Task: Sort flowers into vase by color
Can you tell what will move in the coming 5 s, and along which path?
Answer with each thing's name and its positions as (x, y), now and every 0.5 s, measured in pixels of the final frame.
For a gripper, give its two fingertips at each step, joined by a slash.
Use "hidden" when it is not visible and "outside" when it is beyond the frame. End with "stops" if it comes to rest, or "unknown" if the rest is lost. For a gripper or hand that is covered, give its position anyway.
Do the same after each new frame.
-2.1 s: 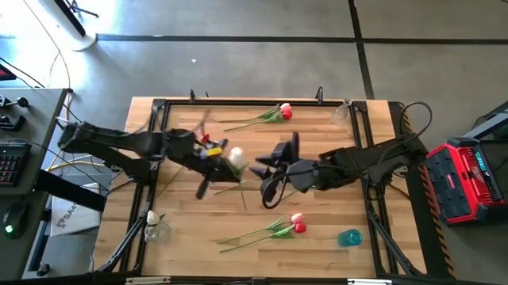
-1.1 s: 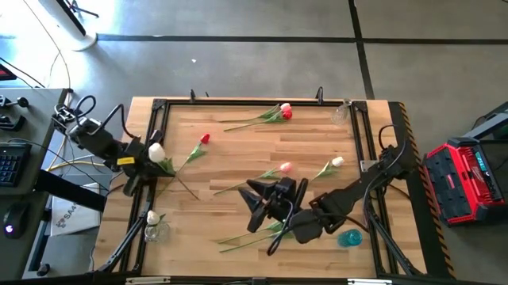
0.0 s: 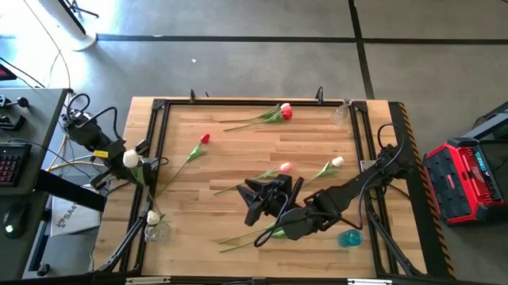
white tulip: (137, 169) (131, 176) (130, 181) (133, 184) (134, 190) (135, 199) (137, 207) (139, 212) (141, 218) (143, 217) (146, 217)
white tulip: (155, 220) (155, 220) (155, 220) (155, 220) (155, 220) (155, 220) (154, 218) (152, 215) (149, 211) stops
robot's left gripper: (145, 186)/(145, 186) (136, 190)/(136, 190) (136, 197)/(136, 197) (141, 198)/(141, 198) (143, 199)/(143, 199) (142, 206)/(142, 206) (141, 217)/(141, 217) (141, 221)/(139, 222) (145, 219)/(135, 224) (140, 218)/(129, 222) (133, 206)/(122, 211)

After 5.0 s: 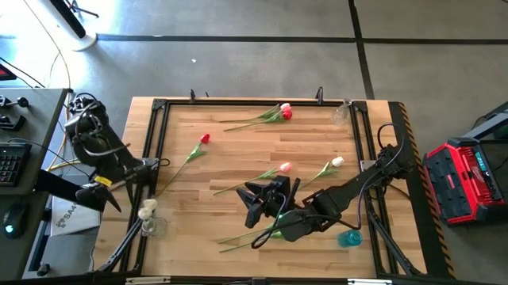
robot's left gripper: (133, 206)/(122, 211) (133, 191)/(123, 198) (144, 191)/(135, 199) (166, 189)/(157, 199) (194, 191)/(187, 201) (222, 188)/(217, 198) (225, 180)/(221, 190) (223, 173)/(220, 183) (217, 172)/(214, 182) (216, 169)/(213, 178) (225, 159)/(223, 167)
robot's right gripper: (238, 189)/(245, 184) (238, 185)/(245, 179) (245, 171)/(252, 163) (257, 160)/(264, 151) (282, 156)/(287, 149) (291, 164)/(296, 155) (307, 161)/(313, 158) (317, 174)/(325, 177) stops

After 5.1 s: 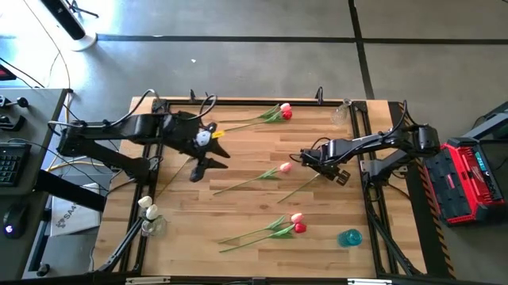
white tulip: (322, 172) (323, 169) hidden (287, 117) (277, 117) (266, 125) (262, 131) (261, 135) (241, 143) (217, 151) (193, 159)
robot's left gripper: (229, 159)/(227, 167) (236, 161)/(234, 169) (240, 156)/(238, 164) (246, 150)/(244, 158) (254, 146)/(252, 154) (263, 150)/(259, 159) (263, 152)/(261, 157) (263, 156)/(263, 156) (250, 148)/(250, 148) (231, 146)/(231, 146) (207, 173)/(207, 173)
robot's right gripper: (320, 171)/(325, 174) (323, 170)/(324, 170) (311, 154)/(312, 154) (285, 125)/(285, 125) (273, 121)/(273, 121) (261, 134)/(261, 134) (258, 141)/(258, 141) (259, 145)/(259, 141) (267, 146)/(269, 137) stops

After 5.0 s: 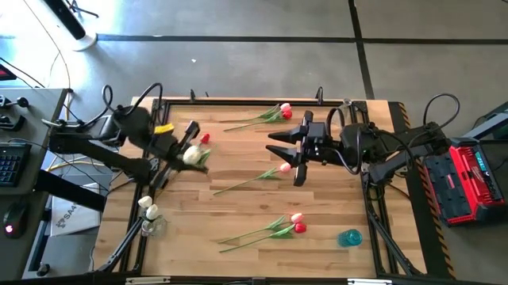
white tulip: (193, 159) (136, 171) (108, 184) (98, 197) (88, 210) (93, 208) (102, 203) (108, 201) (104, 209) (105, 214) (113, 216)
robot's left gripper: (207, 173)/(207, 173) (150, 192)/(150, 192) (143, 202)/(143, 202) (128, 223)/(128, 223) (117, 224)/(117, 224) (116, 221)/(116, 221) (124, 213)/(124, 213) (132, 216)/(132, 216) (123, 224)/(123, 224) (127, 225)/(127, 225) (133, 226)/(131, 227)

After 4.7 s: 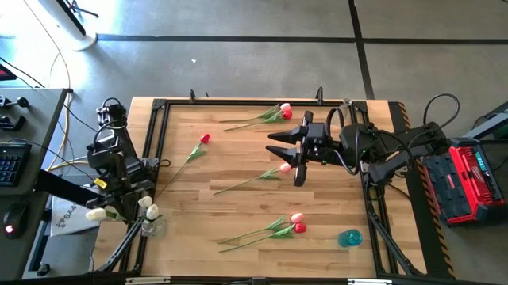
white tulip: (106, 215) (119, 218) (127, 223) (123, 231) (118, 237) stops
robot's left gripper: (129, 225)/(129, 225) (136, 227)/(132, 228) (142, 221)/(132, 225) (138, 219)/(126, 223) (137, 213)/(125, 218) (129, 200)/(116, 205) (141, 183)/(130, 193) (167, 189)/(159, 202) (214, 189)/(207, 202) (241, 174)/(235, 186) (243, 156)/(238, 167)
robot's right gripper: (267, 147)/(269, 138) (267, 147)/(269, 138) (267, 147)/(269, 138) (267, 147)/(269, 138) (267, 147)/(269, 138) (267, 147)/(269, 138) (267, 147)/(269, 138) (267, 147)/(269, 138) (267, 147)/(269, 138) (267, 147)/(269, 138) (281, 187)/(277, 177)

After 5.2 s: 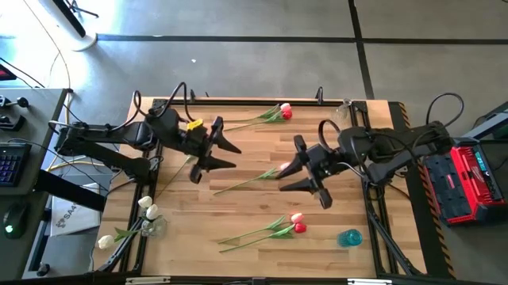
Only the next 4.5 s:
robot's left gripper: (241, 154)/(237, 165) (242, 151)/(237, 163) (241, 153)/(237, 165) (242, 147)/(239, 158) (239, 138)/(239, 147) (221, 137)/(224, 144) (204, 137)/(209, 142) (197, 143)/(202, 147) (197, 146)/(201, 150) (201, 149)/(201, 149)
robot's right gripper: (281, 190)/(277, 180) (281, 189)/(277, 180) (275, 183)/(273, 175) (269, 162)/(269, 156) (271, 144)/(274, 141) (279, 142)/(284, 140) (284, 149)/(289, 146) (284, 150)/(289, 148) stops

